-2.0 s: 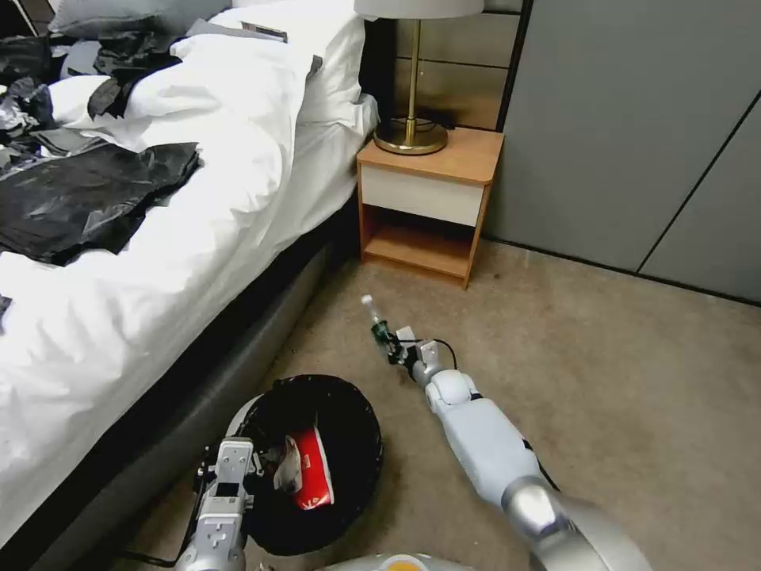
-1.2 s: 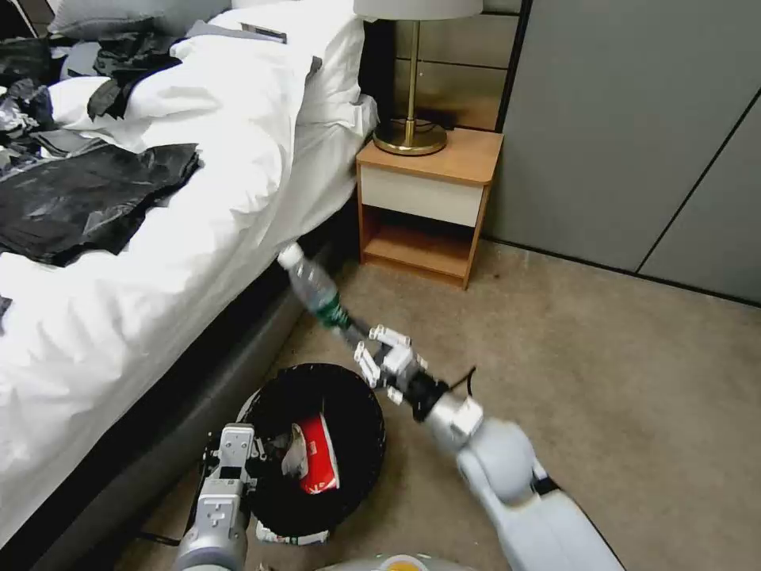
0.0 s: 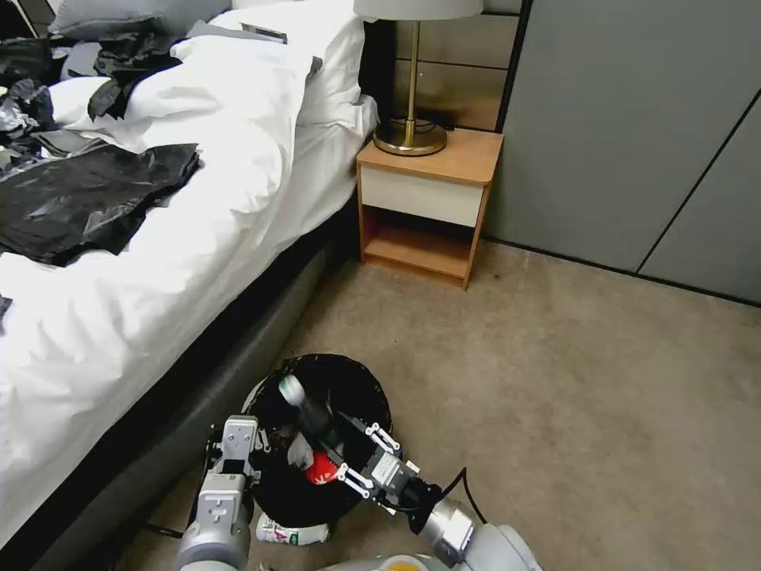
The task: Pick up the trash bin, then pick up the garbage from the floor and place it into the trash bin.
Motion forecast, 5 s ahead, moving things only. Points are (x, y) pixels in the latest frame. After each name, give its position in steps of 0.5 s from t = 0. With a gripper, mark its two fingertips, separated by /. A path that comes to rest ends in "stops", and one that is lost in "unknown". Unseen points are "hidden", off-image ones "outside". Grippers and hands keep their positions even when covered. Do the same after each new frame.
trash bin with black liner: (316, 440) (315, 440) (314, 441) (317, 445) (320, 447) (321, 450) (317, 457) (315, 462) (324, 465) stops
clear water bottle with green label: (314, 415) (312, 412) (312, 413) (312, 416) (314, 417) (316, 418) (312, 424) (309, 429) (318, 431) stops
small white drink bottle: (293, 531) (293, 531) (293, 531) (293, 531) (295, 529) hidden (347, 506) (398, 498) (441, 505) (464, 512) (461, 489)
small plastic wrapper: (264, 569) (264, 569) (264, 569) (264, 569) (266, 568) (278, 563) (289, 559) hidden (403, 517) (407, 519) (408, 496)
white paper tissue: hidden hidden hidden hidden hidden hidden (251, 569) (288, 565) (309, 562) (321, 559) (316, 548)
robot's left gripper: (253, 405)/(253, 405) (252, 404)/(253, 404) (251, 405)/(251, 405) (252, 408)/(252, 408) (257, 410)/(257, 410) (256, 410)/(257, 410) (252, 416)/(252, 416) (249, 421)/(249, 421) (254, 424)/(254, 424) stops
robot's right gripper: (340, 416)/(321, 442) (355, 401)/(314, 458) (387, 342)/(336, 394) (481, 279)/(415, 301) (484, 317)/(427, 334) (478, 314)/(421, 334) (471, 308)/(415, 329) (467, 308)/(411, 330) (461, 309)/(406, 329) stops

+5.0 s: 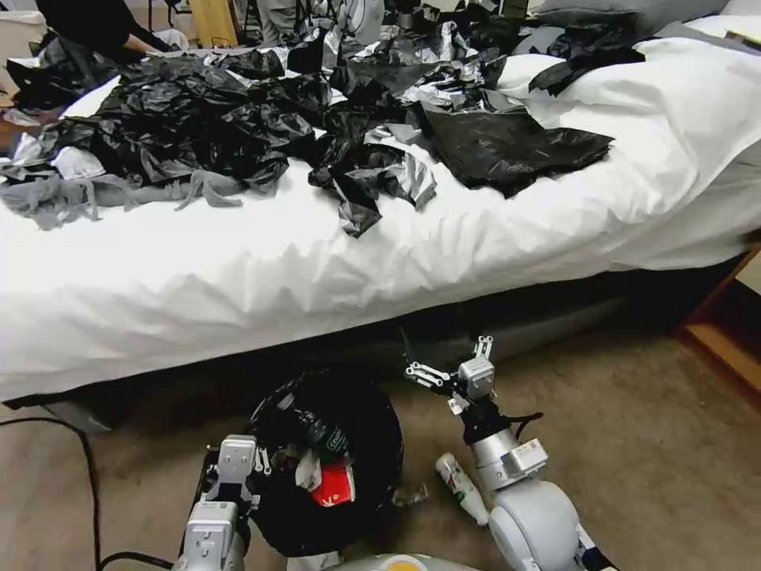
small white drink bottle: (461, 489) (455, 420) (453, 414) (453, 414) (452, 413) (452, 413) (453, 412) (450, 400) (420, 352) (380, 353) (340, 396)
small plastic wrapper: (408, 496) (407, 427) stops
robot's right gripper: (458, 311)/(403, 331) (461, 309)/(405, 328) (466, 308)/(413, 328) (461, 348)/(419, 366) (465, 389)/(429, 407) (473, 396)/(439, 413) (465, 405)/(442, 417) (463, 405)/(449, 411) (448, 348)/(433, 355) (362, 354)/(344, 372) (346, 388)/(329, 406)

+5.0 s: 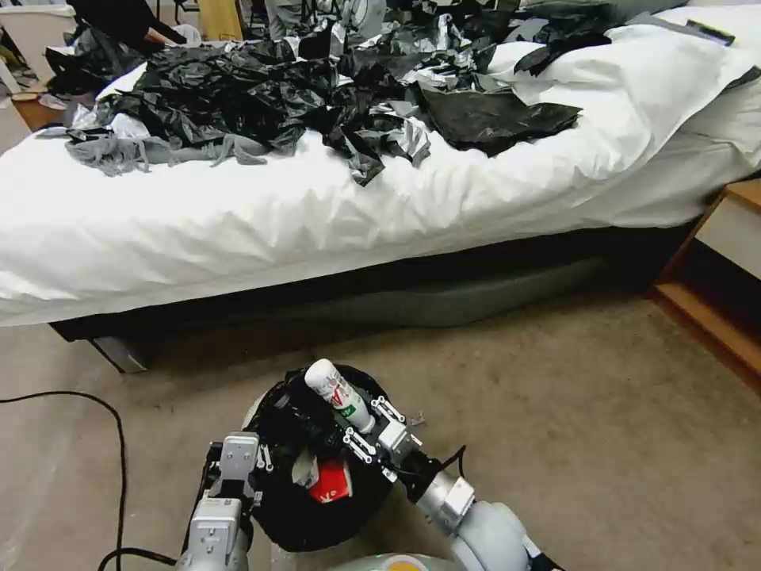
small white drink bottle: (340, 396) (342, 413) (339, 418) (339, 419) (337, 421) (335, 420) (334, 418) (333, 413) stops
small plastic wrapper: (405, 421) (405, 421) (405, 421) (405, 421) (405, 421) (405, 421) (410, 421) (430, 423) (451, 425) (471, 432) (486, 438)
white paper tissue: hidden hidden hidden hidden hidden hidden hidden hidden (394, 436) (410, 439) (423, 441)
robot's right gripper: (346, 388)/(329, 406) (354, 388)/(320, 424) (362, 384)/(319, 430) (351, 371)/(304, 423) (339, 373)/(290, 433) (442, 304)/(380, 338) (472, 331)/(414, 352) (472, 327)/(415, 349) (475, 330)/(419, 353) (491, 337)/(443, 361) (497, 384)/(459, 406)

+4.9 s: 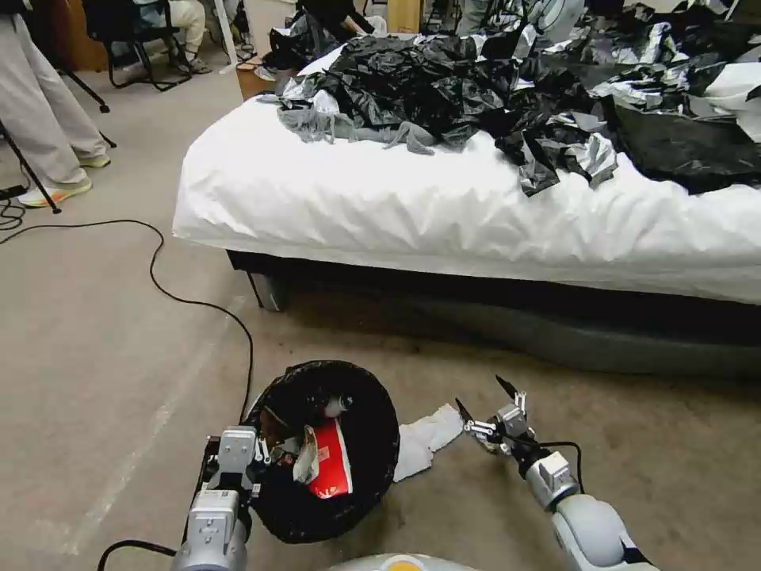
small plastic wrapper: (486, 438) (486, 438) (486, 437) (483, 434) (483, 431) (457, 405) (412, 364) (358, 392) (342, 423) (340, 434) (335, 432)
robot's left gripper: (255, 413)/(255, 413) (255, 414)/(255, 414) (255, 413)/(255, 413) (255, 411)/(255, 411) (255, 412)/(255, 412) (256, 411)/(257, 411) (260, 412)/(260, 412) (265, 413)/(265, 413) (270, 414)/(271, 414) (271, 413)/(271, 413) (263, 413)/(263, 413)
robot's right gripper: (496, 377)/(457, 399) (495, 409)/(461, 429) (496, 418)/(463, 436) (489, 422)/(465, 434) (478, 424)/(472, 427) (472, 414)/(472, 414) (400, 343)/(400, 343) (337, 390)/(337, 391) (344, 391)/(322, 417) (353, 383)/(313, 433) (420, 299)/(361, 338)

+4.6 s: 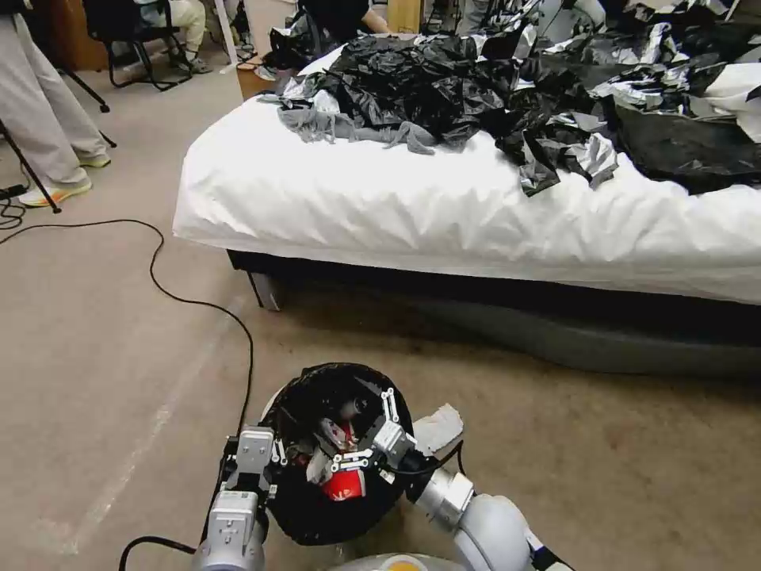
trash bin with black liner: (335, 453) (327, 447) (318, 441) stops
small white drink bottle: (346, 413) (338, 407) (331, 402) stops
small plastic wrapper: (340, 435) (334, 431) (327, 426) (325, 422) (327, 427) stops
white paper tissue: (423, 441) (423, 441) (423, 441) (423, 441) (423, 441) (423, 441) (425, 440) (427, 438) (428, 435) (426, 405) (428, 325)
robot's left gripper: (271, 413)/(271, 413) (259, 412)/(260, 412) (249, 406)/(249, 406) stops
robot's right gripper: (353, 379)/(312, 430) (454, 289)/(392, 322) (509, 352)/(448, 369) (484, 363)/(433, 378) (445, 414)/(406, 432) (447, 424)/(412, 440) (437, 431)/(415, 441) (428, 436)/(426, 436) (429, 435)/(429, 435) (431, 402)/(430, 402) (451, 314)/(450, 314)

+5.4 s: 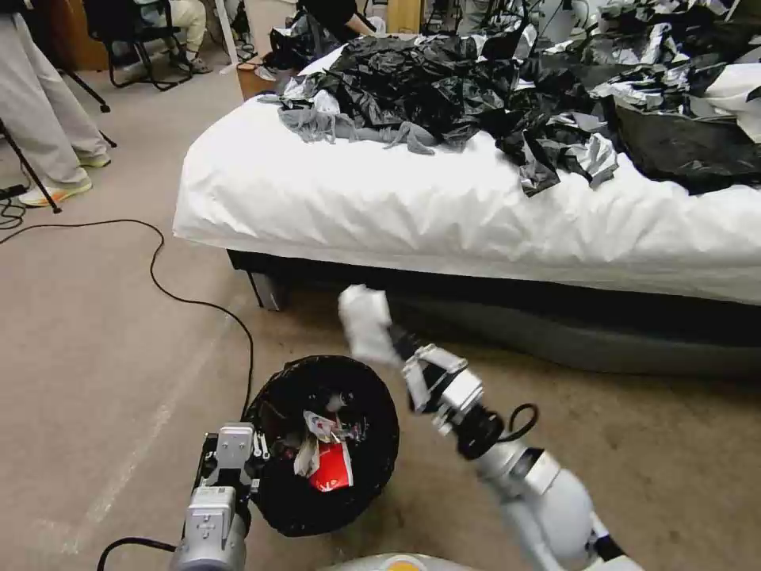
trash bin with black liner: (321, 446) (326, 445) (332, 444) (328, 442) (324, 441) (323, 442) (322, 440) (315, 433) (308, 426) (301, 419) (298, 418)
small plastic wrapper: (332, 428) hidden hidden hidden (340, 425) (337, 425) (335, 422) (333, 415) (328, 407) (323, 400) (320, 399)
white paper tissue: (369, 325) (344, 369) (320, 414) (329, 416) (327, 414) (325, 415) (323, 413) (319, 404) (313, 398) (307, 392) (303, 390)
robot's left gripper: (254, 409)/(255, 409) (263, 409)/(263, 409) (263, 406)/(263, 406) (261, 405)/(261, 405) (259, 404)/(259, 404) (256, 406)/(257, 406) (253, 403)/(253, 403) (246, 397)/(247, 397) (237, 391)/(237, 391) (231, 388)/(231, 388) (227, 388)/(227, 388)
robot's right gripper: (374, 335)/(373, 335) (319, 394)/(319, 394) (330, 414)/(326, 419) (345, 401)/(319, 434) (367, 389)/(325, 446) (422, 329)/(363, 371) (490, 346)/(429, 366) (494, 342)/(434, 361) (491, 345)/(432, 365) stops

